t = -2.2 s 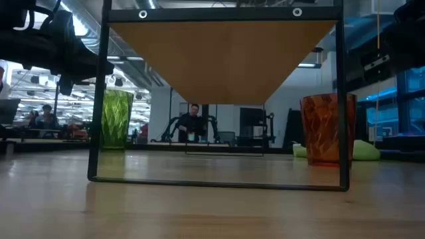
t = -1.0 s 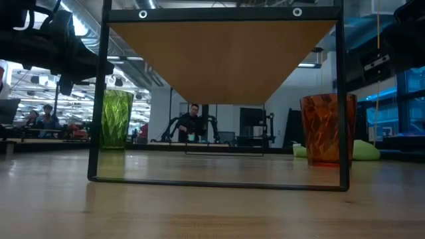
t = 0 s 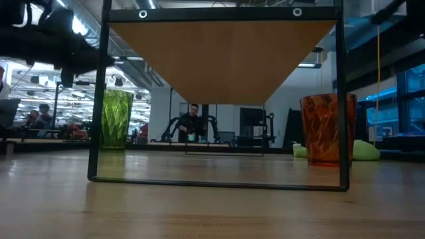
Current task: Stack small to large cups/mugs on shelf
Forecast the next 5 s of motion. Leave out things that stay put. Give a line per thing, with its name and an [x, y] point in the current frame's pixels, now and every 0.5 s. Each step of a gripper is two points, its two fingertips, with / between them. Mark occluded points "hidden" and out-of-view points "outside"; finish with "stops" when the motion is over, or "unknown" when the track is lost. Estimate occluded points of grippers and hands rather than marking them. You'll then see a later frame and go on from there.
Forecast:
left gripper: [115, 60]/[112, 64] [99, 13]/[96, 21] [87, 0]/[81, 5] outside outside outside outside [119, 21]/[107, 17] [117, 50]/[107, 47] [120, 19]/[99, 20] [127, 7]/[98, 9]

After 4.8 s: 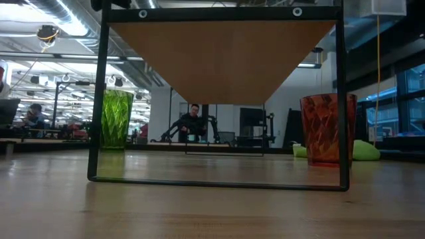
blue cup: hidden hidden hidden hidden hidden hidden hidden [418, 30] [330, 9] [265, 3] hidden

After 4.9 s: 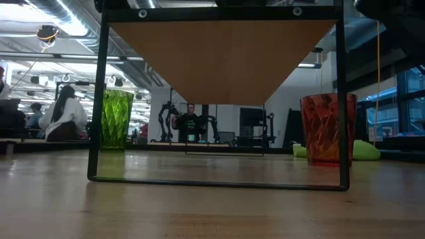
left gripper: [128, 10]/[100, 11] [127, 10]/[98, 12] [127, 10]/[98, 12] [127, 10]/[98, 12] [113, 31]/[100, 29] outside outside outside outside outside outside

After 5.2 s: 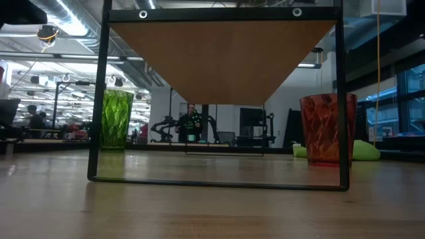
coral pink cup: hidden hidden [52, 59] [162, 3] [207, 3] hidden hidden hidden hidden hidden hidden

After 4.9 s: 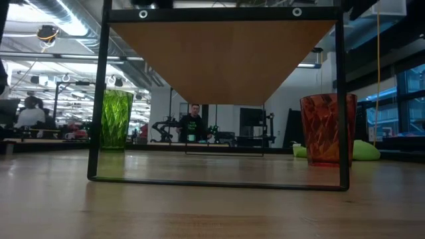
orange faceted tumbler: [329, 129] [329, 129] [323, 127] [318, 126] [324, 128] [324, 121] [321, 50] [271, 20] [231, 11] [230, 17] [232, 21]
right gripper: outside outside [339, 93]/[359, 98] [335, 106]/[349, 110] [334, 107]/[346, 110] [333, 105]/[342, 107] [328, 34]/[336, 36] outside outside outside outside

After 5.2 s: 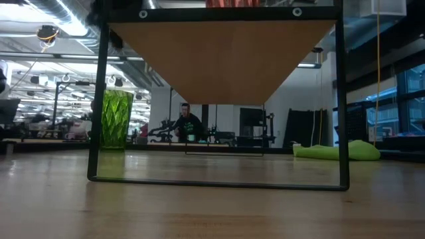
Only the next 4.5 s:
green faceted tumbler: [116, 119] [116, 119] [116, 119] [116, 119] [116, 119] [116, 119] [117, 97] [132, 41] [174, 5] [209, 3]
left gripper: [120, 48]/[109, 41] [116, 66]/[106, 59] [117, 71]/[106, 64] [117, 81]/[107, 74] [116, 91]/[108, 85] [115, 94]/[110, 90] [115, 72]/[112, 69] [114, 35]/[111, 33] outside outside

